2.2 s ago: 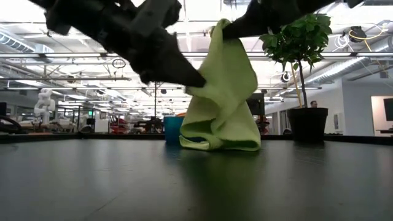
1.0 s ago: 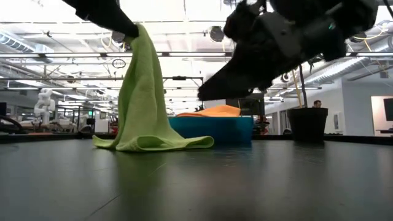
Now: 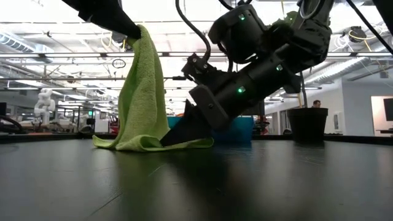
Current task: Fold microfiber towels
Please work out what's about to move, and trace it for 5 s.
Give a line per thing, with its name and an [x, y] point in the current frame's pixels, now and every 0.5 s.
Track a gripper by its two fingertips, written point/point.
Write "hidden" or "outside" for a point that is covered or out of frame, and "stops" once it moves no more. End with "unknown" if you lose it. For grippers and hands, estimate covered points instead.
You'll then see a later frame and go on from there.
green microfiber towel: [145, 106] [145, 106] [143, 107] [141, 107] [147, 89] [154, 66] [161, 61] [167, 84] [173, 106] [174, 113] [166, 130]
left gripper: [139, 37]/[141, 32] [139, 37]/[141, 31] [139, 37]/[140, 31] [138, 37]/[140, 31] outside outside outside outside [118, 82]/[120, 80] [108, 84]/[111, 82] [85, 109]/[87, 107]
right gripper: [163, 145]/[161, 141] [166, 147]/[164, 144] [160, 141]/[158, 137] [155, 135]/[152, 130] outside outside outside outside [243, 70]/[241, 66] [246, 66]/[244, 61] [246, 107]/[244, 103]

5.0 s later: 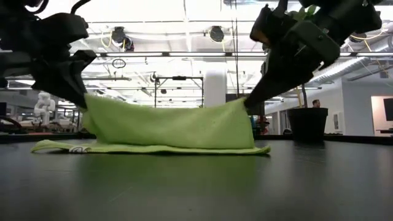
green microfiber towel: [166, 130] [171, 126] [174, 123] [173, 123] [174, 123] [161, 126] [151, 140] [146, 146] stops
left gripper: [85, 109]/[87, 107] [103, 101]/[105, 98] [114, 97]/[116, 94] [115, 100]/[117, 98] [103, 104]/[105, 102] [72, 105]/[74, 103] [53, 107]/[68, 105] [65, 108]/[81, 107] [72, 127]/[85, 126] [48, 143]/[68, 141] [28, 141]/[57, 139]
right gripper: [246, 107]/[244, 103] [240, 91]/[238, 88] [238, 85]/[236, 82] [238, 86]/[236, 83] [243, 83]/[241, 79] [255, 107]/[253, 103] [257, 106]/[253, 102] [250, 108]/[245, 102] [239, 132]/[235, 128] [239, 145]/[232, 140] [238, 133]/[228, 125]

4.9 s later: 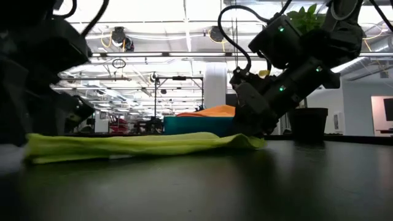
green microfiber towel: [141, 147] [151, 147] [151, 147] [151, 147] [150, 147] [150, 148] [149, 149] [151, 149] [153, 149] stops
left gripper: [21, 146]/[52, 145] [52, 118]/[74, 118] [34, 136]/[56, 133] [42, 141]/[63, 134] [49, 145]/[70, 134] [40, 151]/[59, 138] [34, 155]/[51, 141] [41, 153]/[58, 141] [49, 153]/[65, 142] [54, 149]/[67, 147] [54, 147]/[66, 145]
right gripper: [243, 142]/[232, 133] [217, 98]/[213, 91] [219, 95]/[214, 87] [219, 95]/[215, 87] [220, 99]/[216, 91] [217, 97]/[213, 89] [215, 96]/[211, 87] [212, 90]/[208, 81] [178, 83]/[175, 72] [127, 129]/[122, 120] [141, 153]/[139, 134]

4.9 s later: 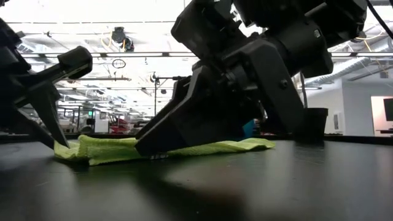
green microfiber towel: [156, 149] [149, 146] [151, 134] [158, 129] [164, 127] [165, 129] [166, 120] [161, 93] [169, 104] [186, 105] [195, 71]
left gripper: [56, 150]/[69, 148] [45, 138]/[55, 134] [89, 101]/[94, 98] [120, 93]/[125, 90] [136, 99]/[141, 97] [138, 103]/[142, 100] [120, 98]/[125, 96] [72, 42]/[77, 39] [104, 52]/[109, 49] [148, 59]/[152, 57] outside
right gripper: [140, 153]/[136, 136] [146, 149]/[154, 126] [133, 63]/[128, 69] [135, 64]/[131, 72] [150, 89]/[145, 85] [165, 113]/[161, 107] [176, 94]/[172, 87] [226, 30]/[228, 27] [237, 56]/[239, 54] [225, 59]/[222, 55] outside

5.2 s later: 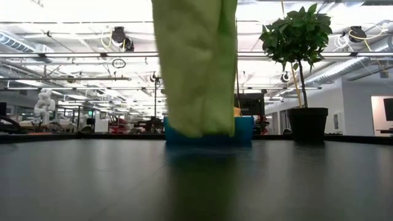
green microfiber towel: [197, 55] [206, 88] [215, 121] [213, 121] [215, 119] [215, 121] [222, 120] [223, 124] [224, 130] [219, 133] [213, 136]
left gripper: outside outside [175, 61]/[179, 58] [177, 71]/[180, 68] [169, 79]/[173, 76] [166, 84]/[170, 81] [184, 83]/[187, 80] [177, 93]/[181, 90] [159, 117]/[164, 114] [155, 106]/[168, 102] [150, 95]/[171, 91]
right gripper: outside outside [244, 68]/[241, 64] [240, 71]/[237, 67] [238, 79]/[235, 75] [237, 85]/[234, 81] [239, 76]/[236, 73] [248, 94]/[244, 90] [251, 110]/[247, 104] [248, 111]/[244, 102] [245, 113]/[241, 100]

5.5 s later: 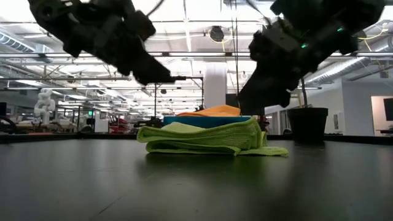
green microfiber towel: [208, 139] [208, 139] [207, 139] [206, 139] [207, 133] [209, 126] [210, 120] [209, 118] [207, 113] [204, 102] [202, 91]
left gripper: [146, 84]/[175, 80] [154, 121]/[173, 109] [160, 127]/[182, 117] [183, 114]/[187, 100] [189, 106]/[190, 93] [188, 99]/[192, 90] [188, 93]/[194, 88] [190, 91]/[196, 87] [190, 87]/[195, 84] [188, 81]/[193, 78] [186, 75]/[190, 72]
right gripper: [243, 114]/[238, 98] [230, 115]/[248, 124] [229, 122]/[249, 135] [244, 124]/[256, 136] [240, 113]/[246, 120] [230, 99]/[230, 100] [221, 89]/[218, 84] [220, 89]/[216, 85] [217, 86]/[214, 83] [214, 77]/[211, 74] [210, 69]/[208, 66]

